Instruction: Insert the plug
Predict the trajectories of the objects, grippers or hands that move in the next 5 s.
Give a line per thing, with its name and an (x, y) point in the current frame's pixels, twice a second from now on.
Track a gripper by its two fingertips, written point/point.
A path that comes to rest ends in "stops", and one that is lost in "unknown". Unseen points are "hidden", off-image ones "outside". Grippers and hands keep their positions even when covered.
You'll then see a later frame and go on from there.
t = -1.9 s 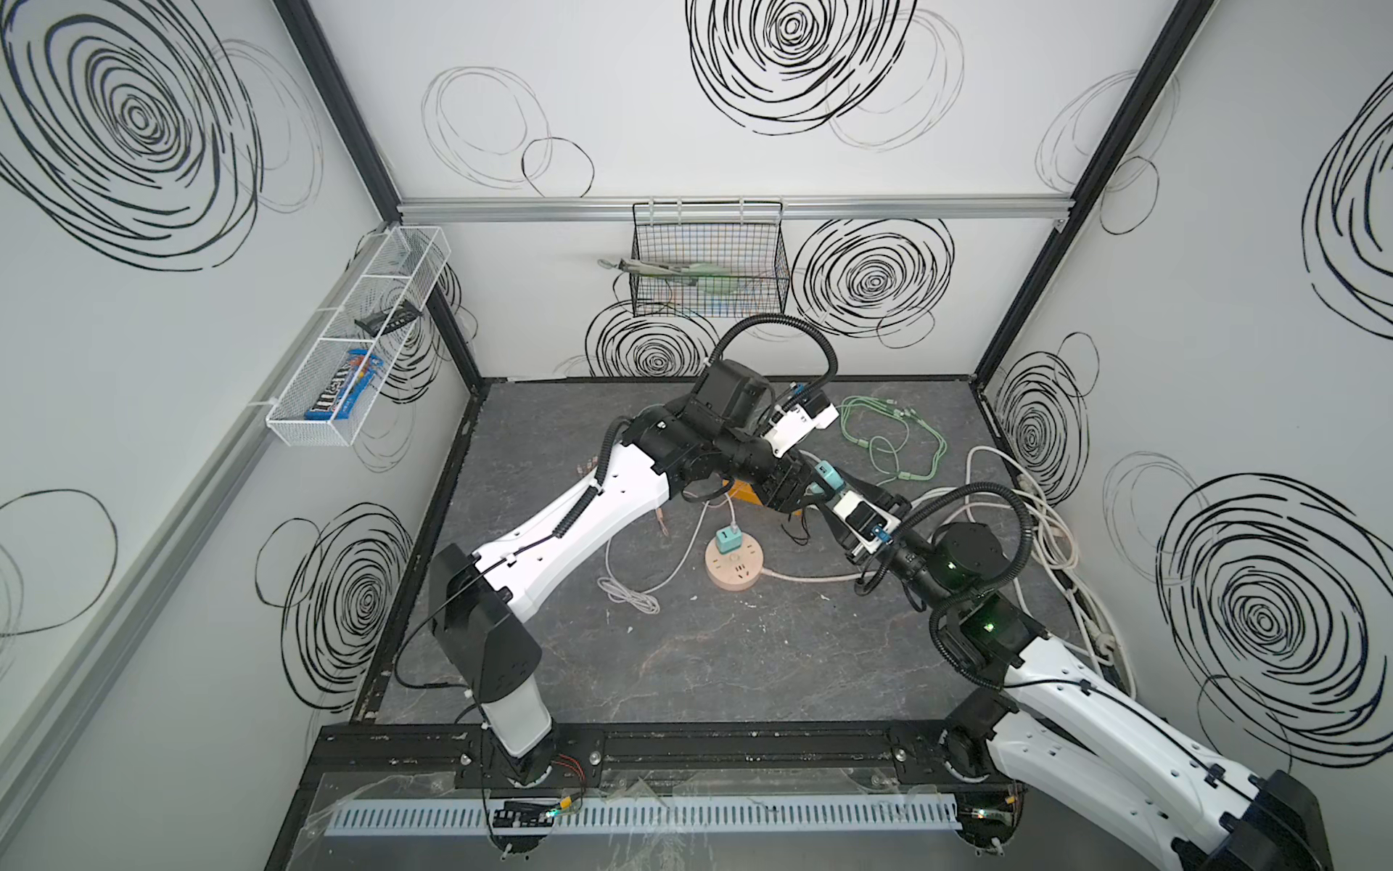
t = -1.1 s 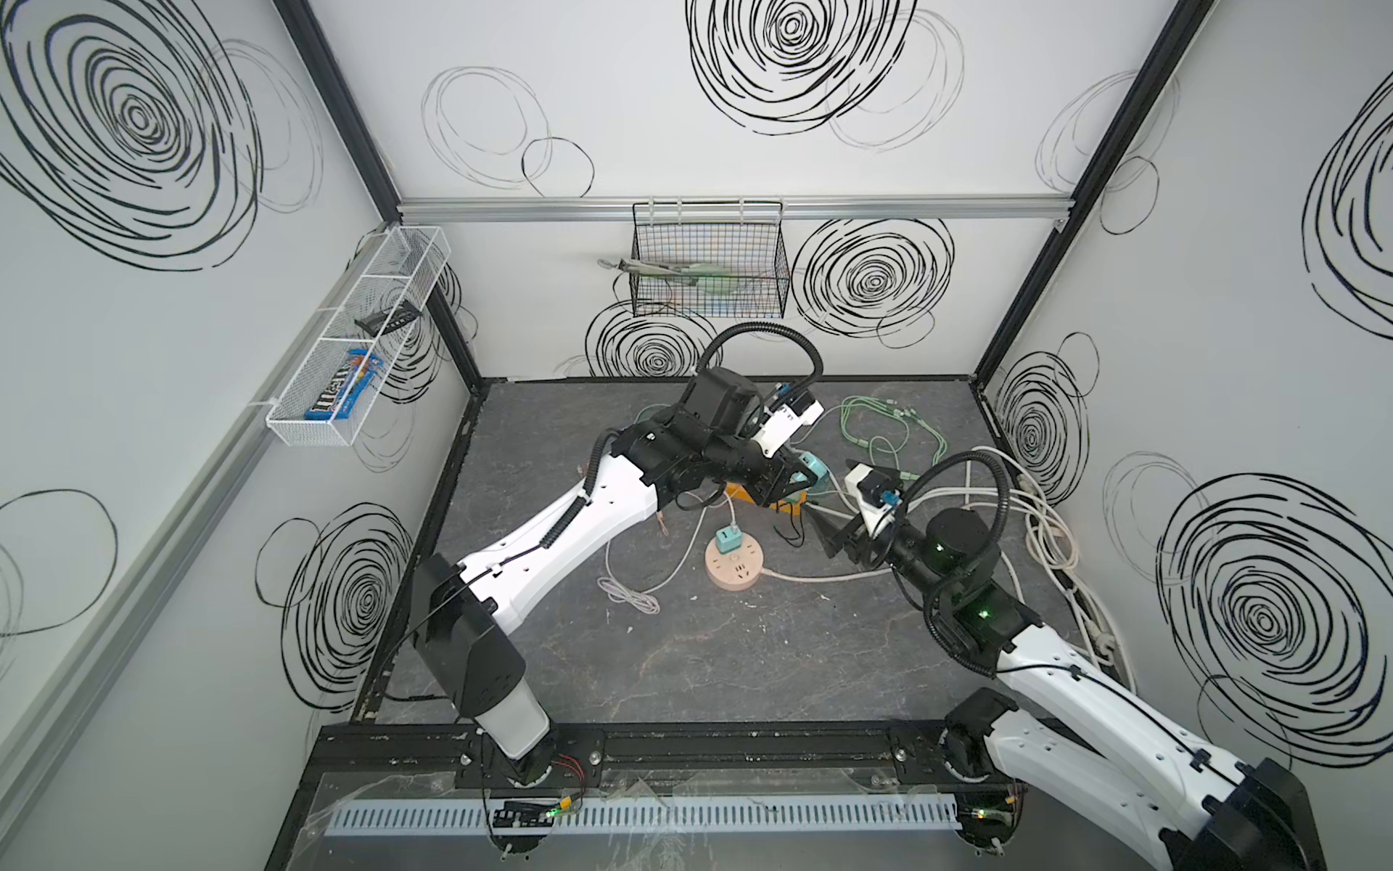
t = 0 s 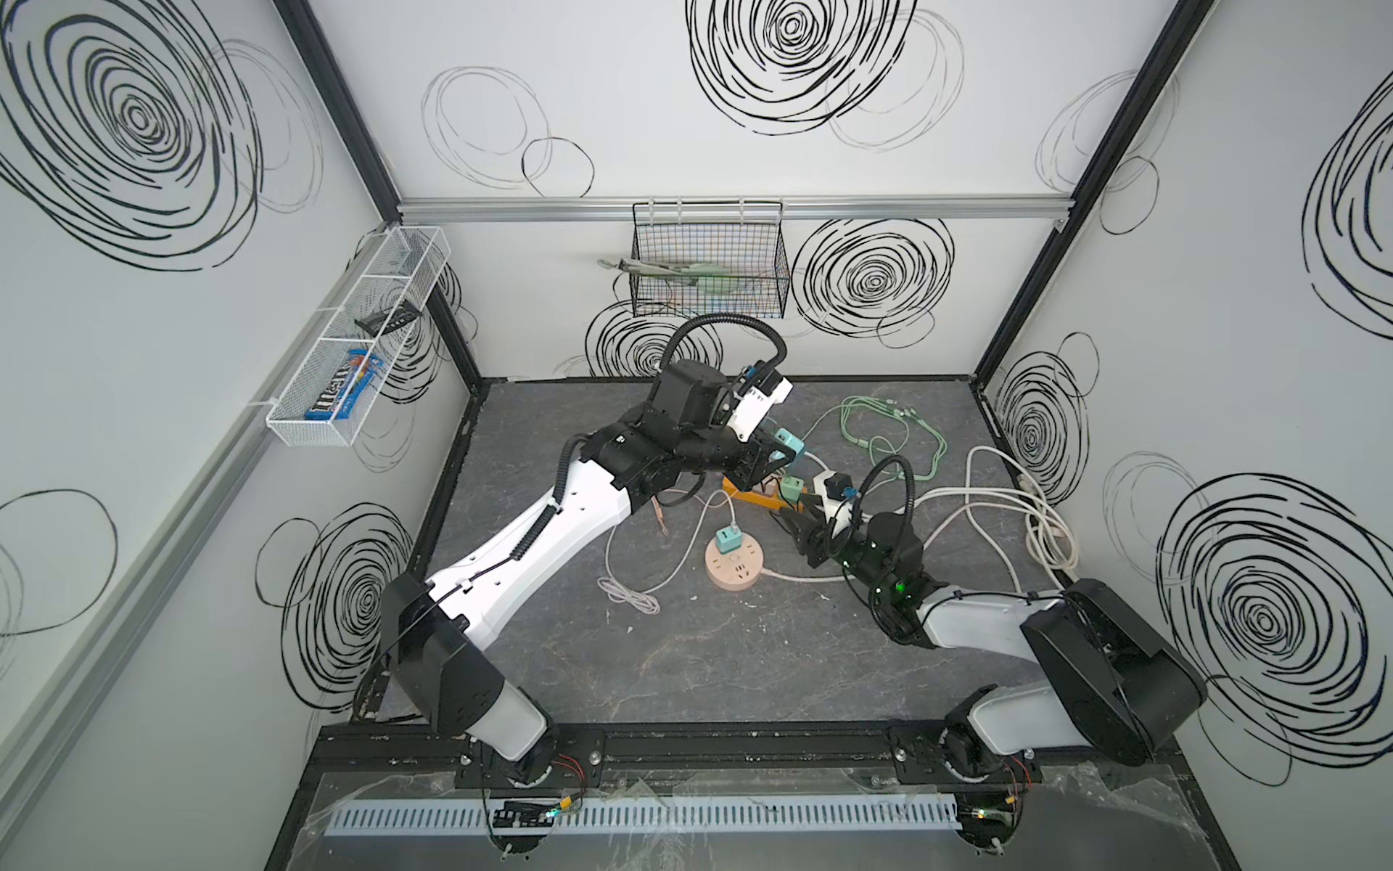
teal plug with black cable: (788, 442) (828, 432) (888, 433) hidden hidden hidden hidden hidden hidden hidden hidden
robot's left gripper: (782, 446)/(793, 455) (807, 439)/(819, 450) (892, 426)/(905, 442) (821, 472)/(833, 480) (780, 489)/(793, 497) (739, 524)/(749, 534) (730, 556)/(739, 566) stops
robot's right gripper: (781, 511)/(799, 498) (872, 453)/(874, 453) (929, 417)/(930, 417) (904, 497)/(905, 497) (877, 508)/(879, 508) (841, 533)/(842, 532) (827, 552)/(827, 552) stops

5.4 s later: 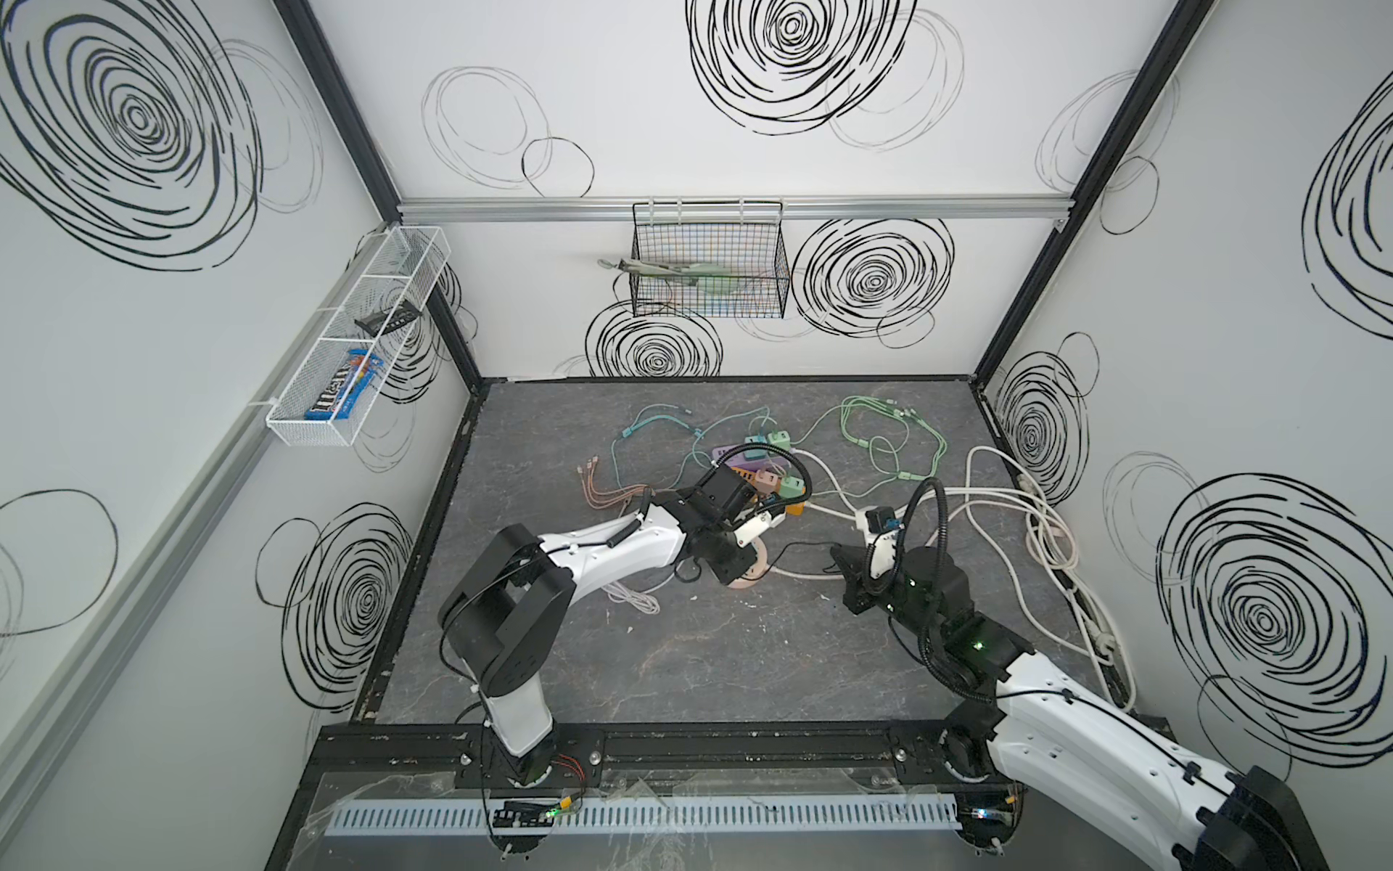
robot's left gripper: (742, 553)/(749, 564) (744, 558)/(751, 569) (746, 562)/(753, 573) (748, 565)/(762, 584) (729, 497)/(767, 532) (654, 465)/(706, 479) (606, 484)/(660, 480) (560, 464)/(614, 447) (505, 501)/(559, 478) (494, 519)/(547, 499) (507, 503)/(558, 487)
robot's right gripper: (832, 550)/(833, 549) (832, 551)/(833, 551) (832, 551)/(833, 550) (836, 544)/(837, 544) (866, 519)/(867, 519) (895, 486)/(922, 485) (880, 499)/(935, 498) (878, 502)/(930, 507) (935, 497)/(986, 521) (941, 499)/(991, 524) (907, 492)/(959, 501)

